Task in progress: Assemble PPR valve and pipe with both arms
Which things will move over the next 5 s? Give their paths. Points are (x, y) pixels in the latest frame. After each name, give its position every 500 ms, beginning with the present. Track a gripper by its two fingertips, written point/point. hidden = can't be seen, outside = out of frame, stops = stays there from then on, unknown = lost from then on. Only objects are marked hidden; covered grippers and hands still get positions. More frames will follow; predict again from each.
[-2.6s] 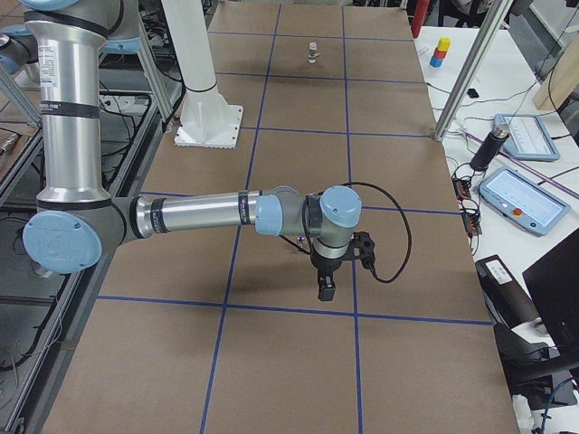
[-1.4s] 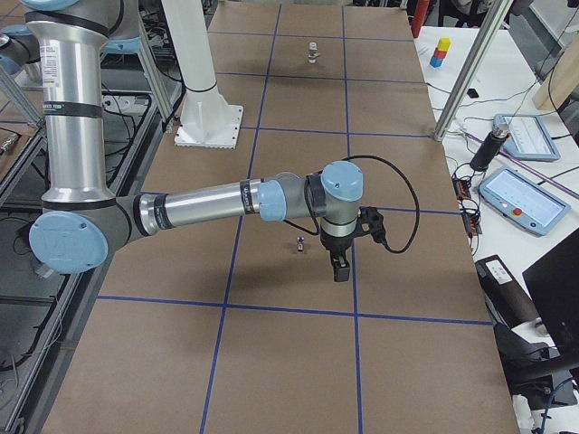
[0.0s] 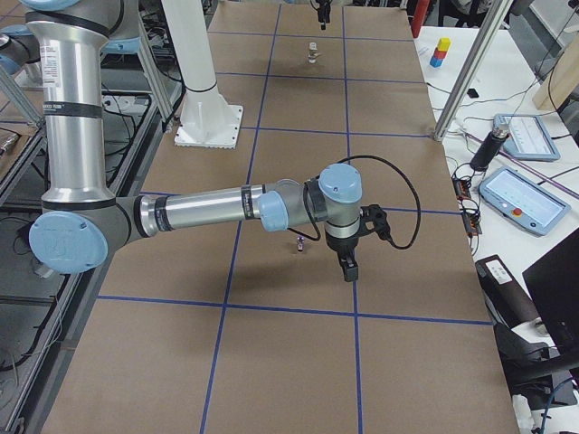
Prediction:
white PPR valve: (313, 52) (313, 52) (313, 52) (317, 55) (321, 57) (324, 64) (327, 96) (327, 117) (326, 123) stops
robot's left gripper: (327, 26)/(323, 32) (319, 44)/(315, 52) (315, 48)/(311, 56) (313, 51)/(311, 56) (315, 51)/(313, 55) (325, 60)/(324, 65) (326, 96)/(327, 102) (328, 115)/(330, 121) (325, 120)/(327, 127) (324, 118)/(326, 130) (331, 100)/(333, 112)

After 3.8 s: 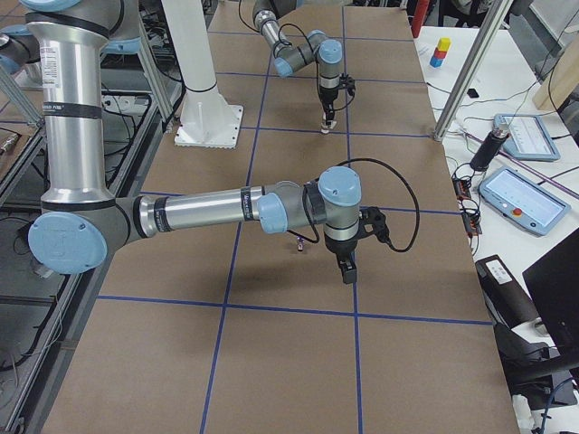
robot's left gripper: (326, 120)/(328, 126) (324, 120)/(326, 129) (329, 109)/(331, 122) (332, 71)/(331, 83) (340, 21)/(334, 31) outside outside outside stops
robot's right gripper: (337, 252)/(347, 280) (337, 252)/(347, 280) (336, 253)/(346, 281) (335, 252)/(346, 280) (330, 237)/(339, 265) (318, 211)/(322, 237) (298, 219)/(301, 243) (294, 228)/(296, 250) (301, 227)/(304, 246) (302, 232)/(304, 245) (301, 234)/(303, 246)

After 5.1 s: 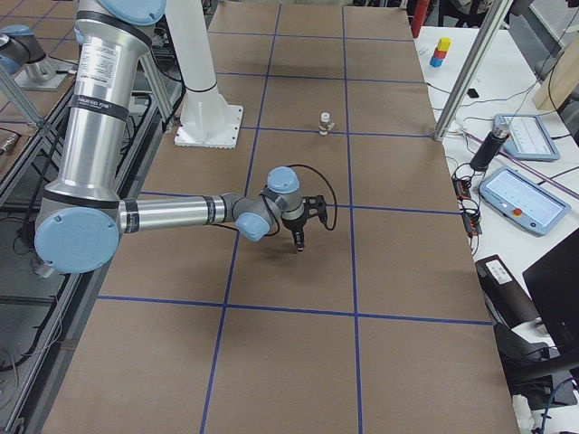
small metal pipe fitting: (300, 244) (304, 235) (308, 227) (313, 194) (319, 153) (325, 117) (326, 108) stops
robot's right gripper: (301, 234)/(302, 246) (301, 237)/(302, 243) (307, 224)/(309, 230) (321, 185)/(322, 191) (328, 140)/(328, 145) (328, 113)/(327, 118) (326, 105)/(325, 109) stops

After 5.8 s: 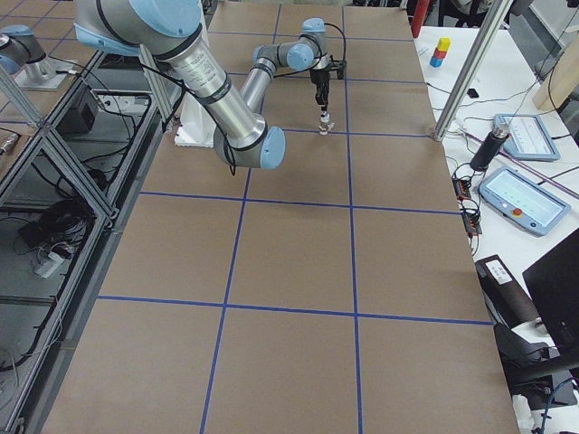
robot's right gripper: (325, 107)/(324, 111) (326, 109)/(324, 112) (327, 108)/(325, 113) (330, 100)/(326, 112) (353, 97)/(351, 111) (384, 124)/(389, 142) (384, 183)/(395, 203) (350, 232)/(359, 257) (320, 248)/(327, 275) (310, 253)/(314, 282) (309, 260)/(313, 290)

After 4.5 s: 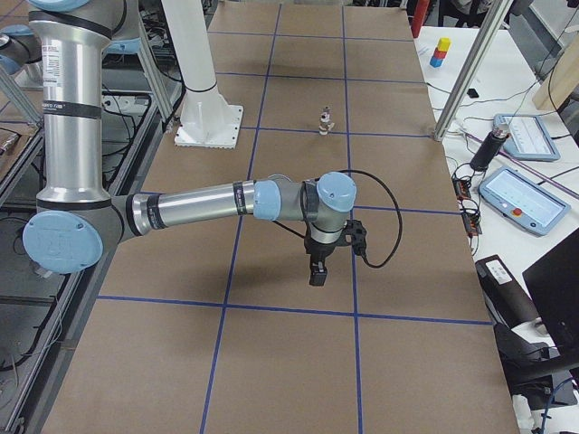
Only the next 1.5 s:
robot's right gripper: (310, 254)/(313, 283) (309, 261)/(313, 290) (306, 265)/(310, 295) (306, 266)/(310, 297)

